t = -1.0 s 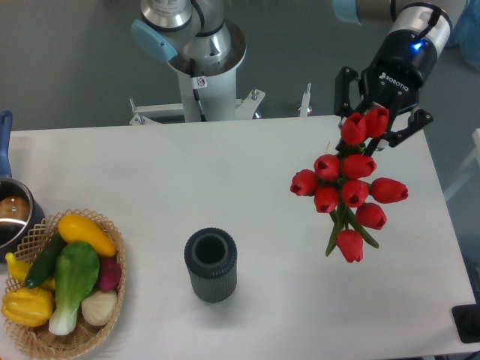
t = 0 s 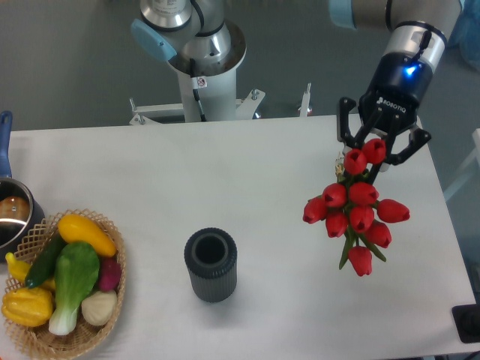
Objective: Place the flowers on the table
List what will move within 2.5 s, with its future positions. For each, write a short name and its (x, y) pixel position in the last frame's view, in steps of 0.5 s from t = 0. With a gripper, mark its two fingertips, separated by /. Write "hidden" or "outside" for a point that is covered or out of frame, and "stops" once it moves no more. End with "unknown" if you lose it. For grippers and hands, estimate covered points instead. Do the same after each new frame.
red tulip bouquet: (357, 205) (338, 224) (318, 243) (299, 263) (287, 267) (282, 268)
gripper: (371, 185)/(346, 174) (362, 212)/(340, 203) (336, 237)/(317, 228) (315, 243)/(298, 234) (305, 251)/(285, 239) (338, 249)/(297, 227)

